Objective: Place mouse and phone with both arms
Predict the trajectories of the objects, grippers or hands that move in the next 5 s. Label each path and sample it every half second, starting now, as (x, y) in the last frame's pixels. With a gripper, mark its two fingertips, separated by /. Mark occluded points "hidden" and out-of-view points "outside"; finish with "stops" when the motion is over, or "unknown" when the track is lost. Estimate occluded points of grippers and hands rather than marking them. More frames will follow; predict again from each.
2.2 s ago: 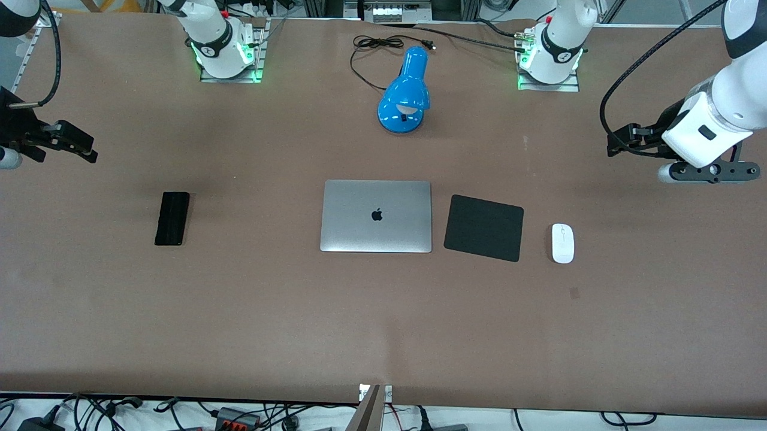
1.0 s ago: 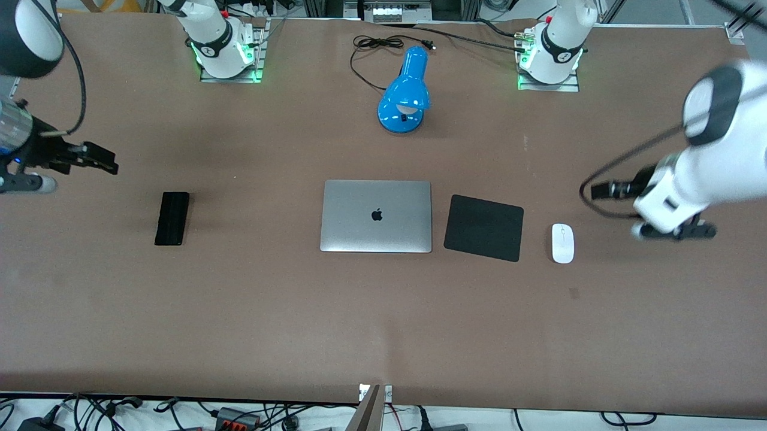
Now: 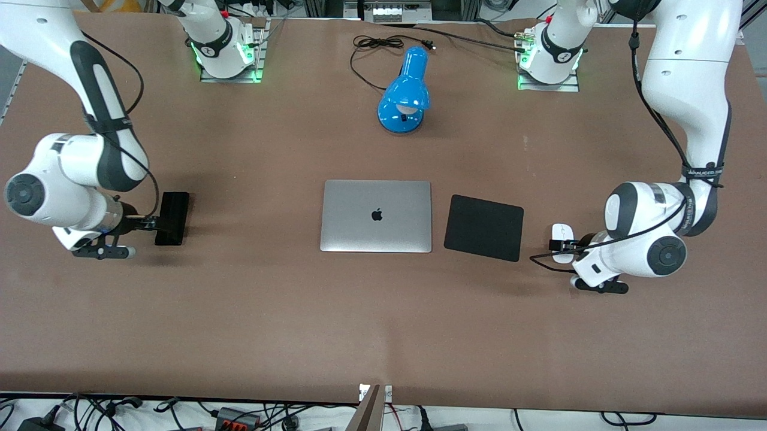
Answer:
black phone: (173, 218) (173, 218) (173, 218) (173, 218) (173, 218) (173, 218) (200, 221) (252, 218) (278, 215) (289, 211) (290, 210)
white mouse: (562, 243) (562, 243) (562, 243) (562, 242) (553, 233) (516, 215) (501, 216) (497, 222) stops
robot's left gripper: (552, 245)/(583, 248) (546, 241)/(576, 244) (545, 242)/(575, 245) (549, 244)/(574, 246) (543, 235)/(562, 238) (493, 213)/(513, 216) (488, 216)/(508, 219) (483, 223)/(503, 225) (484, 223)/(516, 227) (546, 207)/(585, 207) (598, 139)/(644, 138)
robot's right gripper: (136, 226)/(168, 228) (151, 217)/(181, 219) (157, 215)/(185, 217) (158, 214)/(187, 217) (160, 215)/(184, 217) (160, 214)/(184, 215) (186, 219)/(213, 220) (240, 215)/(266, 217) (265, 210)/(290, 212) (276, 207)/(301, 207) (277, 207)/(304, 208)

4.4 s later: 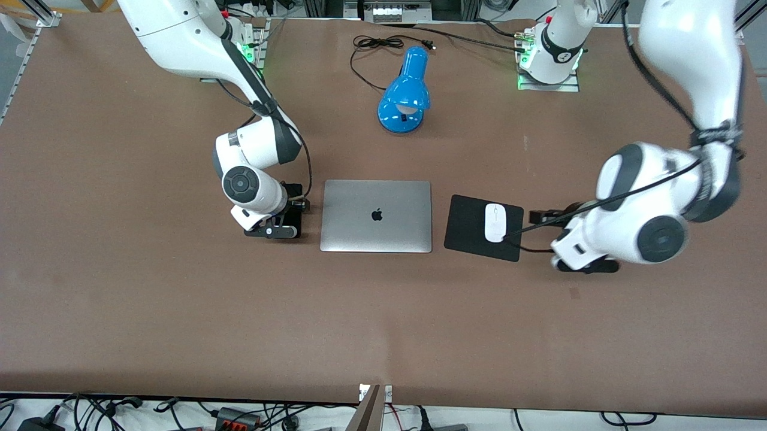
robot's left gripper: (534, 214)/(571, 215) (593, 143)/(639, 143) (580, 140)/(624, 140) (599, 140)/(644, 139) (602, 138)/(646, 136) (603, 138)/(648, 136) (603, 139)/(648, 136) (604, 139)/(648, 136) (601, 138)/(646, 136) (594, 136)/(639, 135) (594, 136)/(639, 135)
robot's right gripper: (275, 207)/(300, 208) (278, 207)/(303, 208) (268, 213)/(299, 215) (234, 214)/(270, 217) (174, 219)/(215, 222) (119, 217)/(162, 221) (41, 210)/(87, 213) (32, 202)/(80, 205) (46, 188)/(93, 188) (52, 173)/(97, 173) (50, 171)/(96, 171)

